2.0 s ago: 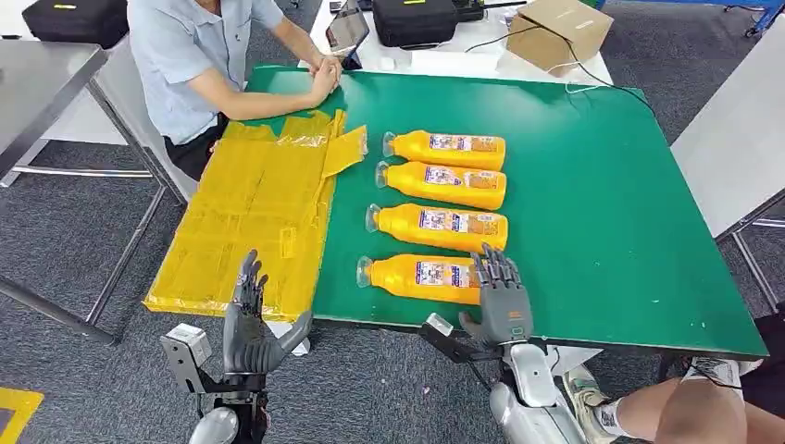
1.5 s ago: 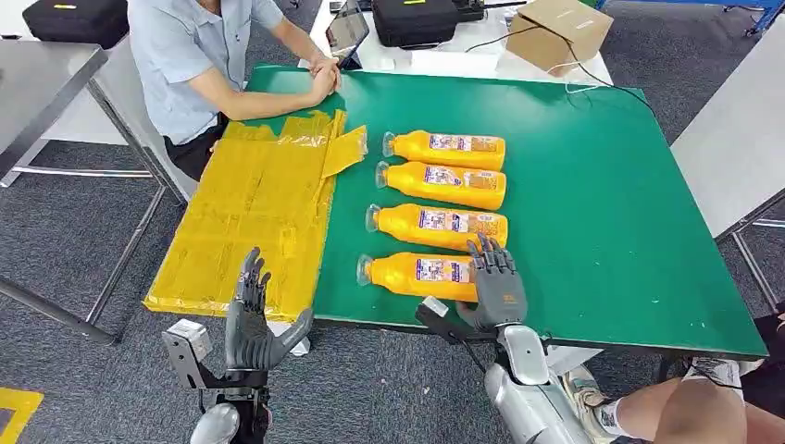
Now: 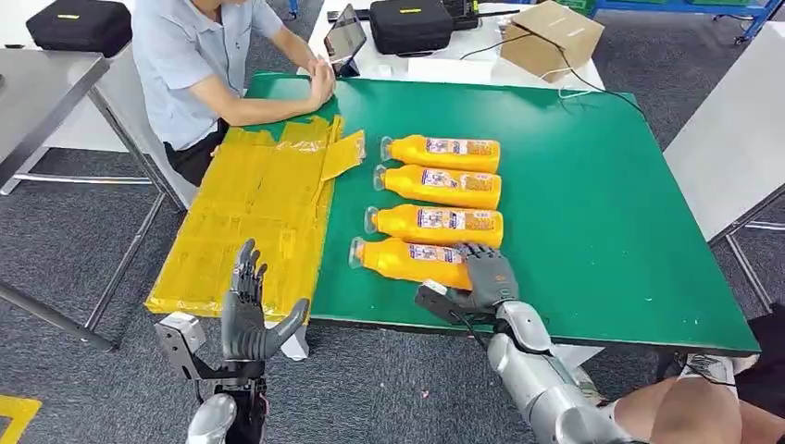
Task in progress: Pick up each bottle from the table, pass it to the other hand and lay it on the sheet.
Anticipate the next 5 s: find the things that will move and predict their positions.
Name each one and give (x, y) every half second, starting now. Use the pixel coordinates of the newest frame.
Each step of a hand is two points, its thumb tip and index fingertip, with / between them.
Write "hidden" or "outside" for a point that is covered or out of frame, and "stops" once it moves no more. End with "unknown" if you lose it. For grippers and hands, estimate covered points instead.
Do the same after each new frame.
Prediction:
orange detergent bottle: (423, 262) (407, 250) (380, 248) (338, 260) (311, 271) (294, 281) (280, 262) (265, 243) (282, 230) (286, 233) (283, 242)
left robot hand: (305, 300)/(251, 240) (319, 306)/(277, 243) (332, 309)/(295, 247) (345, 310)/(303, 250) (345, 308)/(307, 244) (337, 303)/(308, 231) (315, 283)/(277, 232) (293, 262)/(245, 233) (294, 257)/(270, 214) (288, 262)/(286, 212) (278, 276)/(291, 217)
right robot hand: (444, 291)/(457, 245) (429, 285)/(445, 235) (408, 288)/(420, 234) (377, 303)/(374, 247) (355, 314)/(340, 256) (337, 323)/(314, 262) (329, 334)/(322, 264) (320, 346)/(330, 266) (319, 341)/(326, 264) (312, 342)/(317, 265) (304, 344)/(305, 268)
human hand on the left: (316, 65)/(326, 63) (320, 63)/(330, 61) (321, 62)/(332, 59) (320, 61)/(331, 57) (322, 55)/(333, 55) (325, 47)/(336, 52) (323, 46)/(334, 50) stops

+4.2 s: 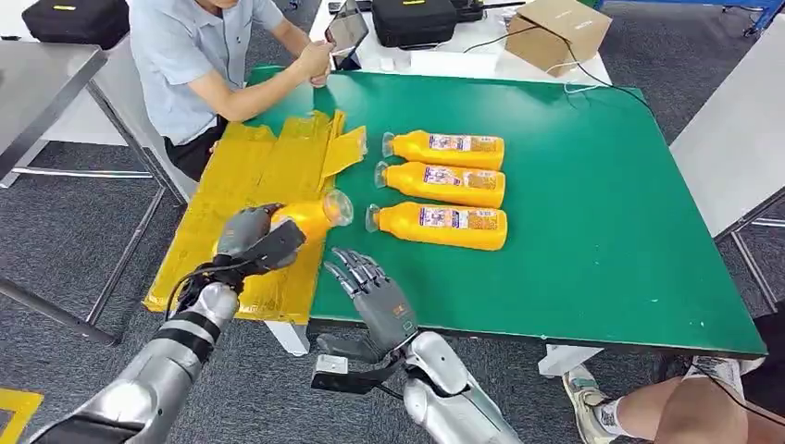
orange detergent bottle: (288, 224) (285, 238) (282, 245) (279, 247) (277, 248) (276, 247) (276, 210) (280, 118) stops
orange detergent bottle: (439, 226) (439, 226) (439, 226) (439, 226) (449, 249) (455, 267) (454, 267) (454, 267) (449, 255) (448, 252) (443, 250)
left robot hand: (294, 255)/(280, 206) (285, 266)/(290, 216) (273, 282)/(292, 217) (301, 252)/(297, 182) (268, 230)/(235, 168) (231, 238)/(169, 177) (216, 266)/(137, 199) (210, 260)/(131, 199) (219, 244)/(148, 182) (232, 235)/(171, 172) (240, 233)/(184, 171)
right robot hand: (319, 340)/(325, 262) (307, 343)/(312, 267) (303, 345)/(300, 269) (303, 347)/(302, 272) (308, 353)/(312, 275) (365, 340)/(371, 265) (455, 311)/(460, 245) (483, 304)/(486, 239) (475, 275)/(478, 217) (468, 275)/(464, 215) (460, 279)/(451, 219)
human hand on the left: (323, 43)/(335, 44) (321, 43)/(334, 44) (324, 43)/(336, 44) (350, 128)/(368, 126) (382, 204)/(385, 217) (373, 238)/(368, 267) (329, 189)/(327, 222) (323, 109)/(321, 131) (311, 144)/(315, 155) (307, 157)/(313, 164) (307, 157)/(314, 163)

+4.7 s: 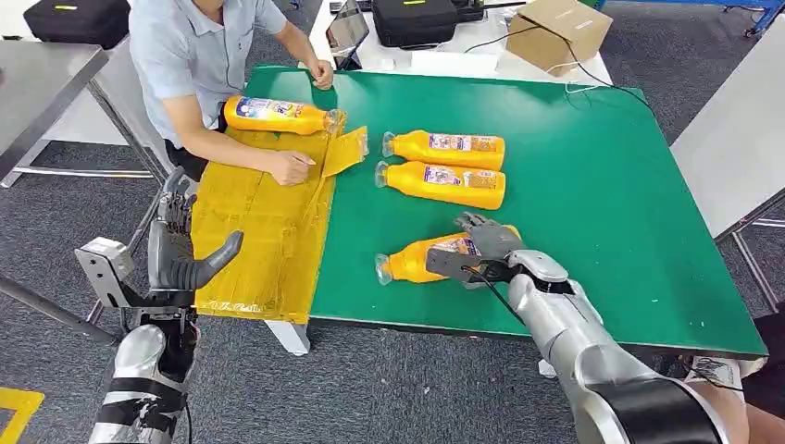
orange detergent bottle: (449, 254) (438, 248) (428, 242) (413, 237) (379, 236) (348, 239) (326, 255) (309, 267) (308, 266) (305, 262) (312, 251)
left robot hand: (238, 233)/(182, 169) (241, 232)/(186, 171) (245, 231)/(191, 174) (254, 234)/(202, 177) (284, 253)/(236, 188) (311, 272)/(269, 199) (328, 289)/(298, 210) (342, 303)/(321, 219) (342, 300)/(321, 221) (342, 284)/(309, 234) (340, 274)/(294, 234)
right robot hand: (466, 282)/(456, 220) (456, 276)/(448, 218) (447, 271)/(439, 217) (432, 267)/(425, 215) (395, 268)/(393, 212) (364, 273)/(363, 213) (354, 286)/(344, 227) (347, 297)/(329, 238) (347, 298)/(326, 240) (343, 297)/(318, 236) (334, 307)/(329, 234)

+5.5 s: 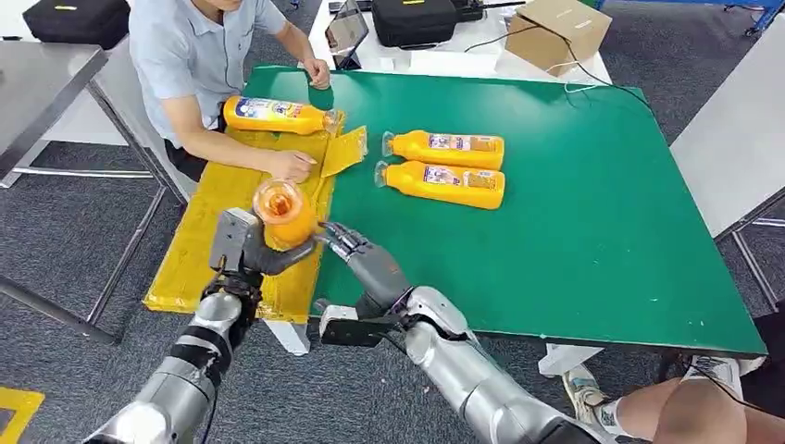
orange detergent bottle: (286, 218) (246, 204) (240, 215) (255, 242) (261, 247) (267, 253) (270, 255) (270, 255) (270, 255) (264, 213) (260, 146)
orange detergent bottle: (443, 184) (443, 184) (443, 184) (443, 184) (443, 184) (443, 184) (445, 205) (449, 240) (453, 269) stops
left robot hand: (312, 244)/(270, 204) (257, 238)/(240, 183) (241, 248)/(242, 191) (251, 270)/(266, 217) (271, 275)/(278, 216) (291, 281)/(291, 214) (283, 274)/(267, 210) (255, 258)/(219, 204) (223, 250)/(167, 205) (189, 266)/(122, 220) (191, 270)/(121, 220)
right robot hand: (316, 303)/(315, 235) (315, 302)/(306, 237) (307, 305)/(294, 239) (296, 310)/(281, 242) (297, 313)/(278, 241) (298, 315)/(275, 240) (309, 313)/(304, 229) (327, 307)/(356, 213) (362, 302)/(415, 209) (429, 308)/(468, 241) (446, 316)/(471, 250)
human hand on the left: (307, 157)/(315, 163) (308, 157)/(316, 163) (308, 157)/(316, 163) (308, 157)/(316, 163) (308, 157)/(316, 163) (308, 157)/(316, 163) (331, 181)/(335, 191) (370, 220)/(367, 238) (382, 249)/(371, 276) (310, 199)/(296, 234) (263, 125)/(263, 149)

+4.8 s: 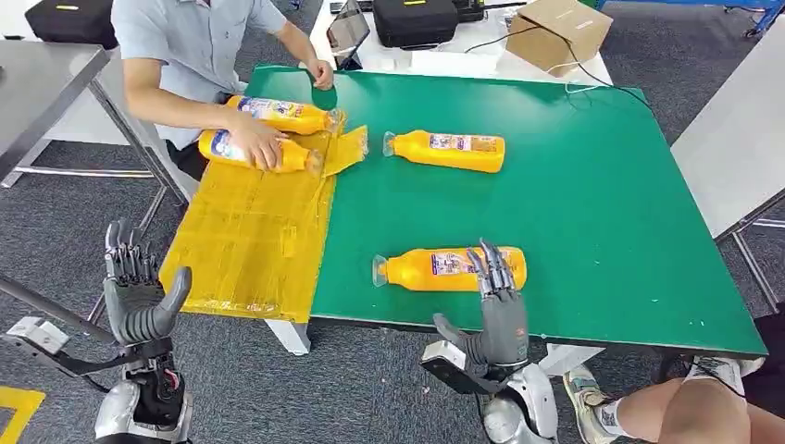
orange detergent bottle: (453, 269) (453, 269) (448, 264) (444, 259) (445, 260) (446, 249) (434, 240) (400, 221) (378, 234) (347, 256) (327, 274)
left robot hand: (185, 269)/(116, 222) (200, 271)/(129, 217) (207, 267)/(142, 213) (213, 264)/(155, 210) (220, 269)/(164, 212) (218, 261)/(163, 206) (220, 261)/(166, 206) (238, 258)/(184, 211) (298, 281)/(249, 222) (333, 314)/(287, 249) (351, 331)/(314, 256)
right robot hand: (437, 318)/(470, 250) (461, 313)/(472, 249) (458, 296)/(467, 236) (455, 280)/(461, 223) (455, 280)/(455, 226) (457, 271)/(456, 226) (448, 262)/(443, 217) (423, 254)/(413, 195) (389, 269)/(395, 205) (368, 294)/(364, 231) (353, 313)/(343, 251)
human hand on the left: (288, 136)/(281, 163) (226, 109)/(235, 129) (197, 136)/(201, 151) (169, 162)/(166, 174) (171, 168)/(168, 180) (175, 161)/(173, 173) (168, 162)/(168, 174) (157, 167)/(159, 178) (159, 182)/(153, 193) (205, 174)/(207, 184) (233, 170)/(239, 181)
human hand on the right: (312, 72)/(323, 87) (310, 69)/(321, 81) (285, 68)/(298, 77) (260, 67)/(275, 74) (259, 67)/(275, 74) (260, 67)/(275, 74) (259, 67)/(275, 74) (258, 67)/(273, 72) (256, 67)/(272, 72) (238, 79)/(236, 88) (225, 95)/(213, 107)

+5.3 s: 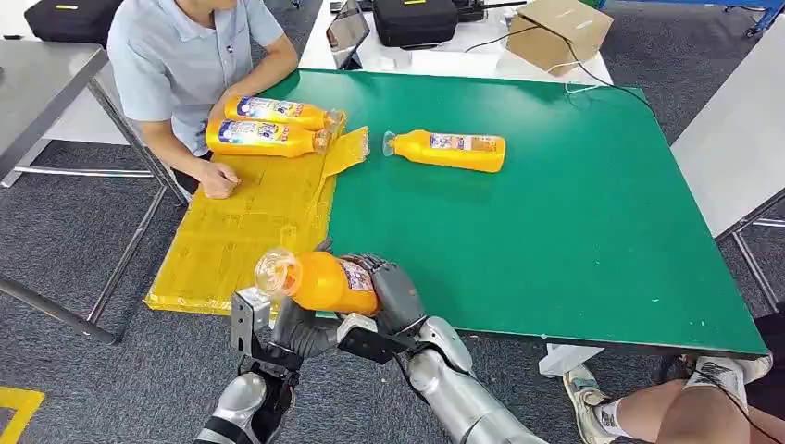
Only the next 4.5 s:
orange detergent bottle: (324, 281) (310, 275) (296, 270) (280, 240) (270, 211) (274, 221) (278, 243) (280, 247) stops
orange detergent bottle: (446, 150) (446, 150) (446, 150) (446, 150) (446, 150) (446, 150) (446, 150) (446, 150) (446, 150) (464, 191)
left robot hand: (348, 326)/(323, 242) (342, 312)/(310, 245) (335, 298)/(297, 248) (312, 267)/(272, 228) (285, 240)/(256, 198) (274, 249)/(268, 196) (273, 260)/(274, 206) (280, 245)/(265, 186) (287, 230)/(256, 167) (274, 224)/(229, 166)
right robot hand: (348, 318)/(339, 258) (340, 321)/(328, 253) (332, 324)/(317, 248) (319, 326)/(317, 250) (310, 326)/(319, 254) (309, 324)/(312, 258) (306, 329)/(303, 263) (301, 337)/(295, 268) (297, 344)/(287, 273) (303, 333)/(315, 251)
human hand on the left: (232, 172)/(239, 183) (232, 172)/(239, 183) (232, 172)/(239, 183) (223, 170)/(231, 182) (210, 167)/(207, 187) (207, 166)/(189, 196) (243, 164)/(227, 187) (319, 150)/(309, 174) (395, 136)/(392, 161) (423, 182)/(417, 206)

